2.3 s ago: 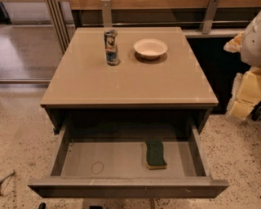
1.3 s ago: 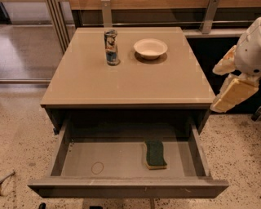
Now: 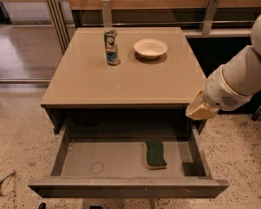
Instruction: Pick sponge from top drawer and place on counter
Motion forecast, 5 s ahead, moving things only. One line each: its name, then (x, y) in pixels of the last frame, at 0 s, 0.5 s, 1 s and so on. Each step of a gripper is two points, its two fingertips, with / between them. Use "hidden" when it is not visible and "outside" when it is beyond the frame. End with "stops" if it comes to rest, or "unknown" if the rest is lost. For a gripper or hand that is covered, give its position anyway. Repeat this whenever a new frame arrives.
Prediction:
robot gripper with yellow fingers: (188, 116)/(188, 108) (183, 131)/(183, 124) (174, 145)/(174, 139) (168, 152)/(168, 145) (164, 154)/(164, 147) (159, 163)/(160, 143) (157, 168)/(158, 140) (156, 172)/(157, 137) (155, 176)/(155, 134) (153, 177)/(154, 136) (152, 178)/(152, 138)

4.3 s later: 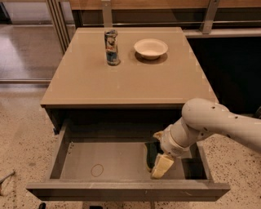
green and yellow sponge: (155, 157) (155, 157) (155, 157) (155, 158) (155, 156) (154, 150) (154, 140) (154, 126) (154, 120) (154, 111) (154, 98)
robot gripper with yellow fingers: (153, 176)/(154, 136) (152, 178)/(153, 138) (151, 177)/(152, 139) (150, 175)/(151, 141) (149, 171)/(150, 140) (148, 165)/(149, 134) (147, 156)/(149, 123) (146, 144)/(148, 108) (144, 137)/(148, 102) (143, 127)/(149, 94) (142, 113)/(149, 82)

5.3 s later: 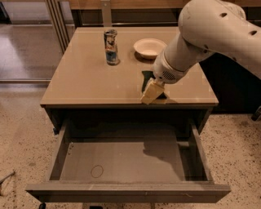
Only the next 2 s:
green and yellow sponge: (154, 87) (151, 83) (150, 82) (149, 83) (148, 84)
robot gripper with yellow fingers: (144, 102)/(150, 73) (142, 97)/(149, 69) (141, 95)/(148, 68) stops

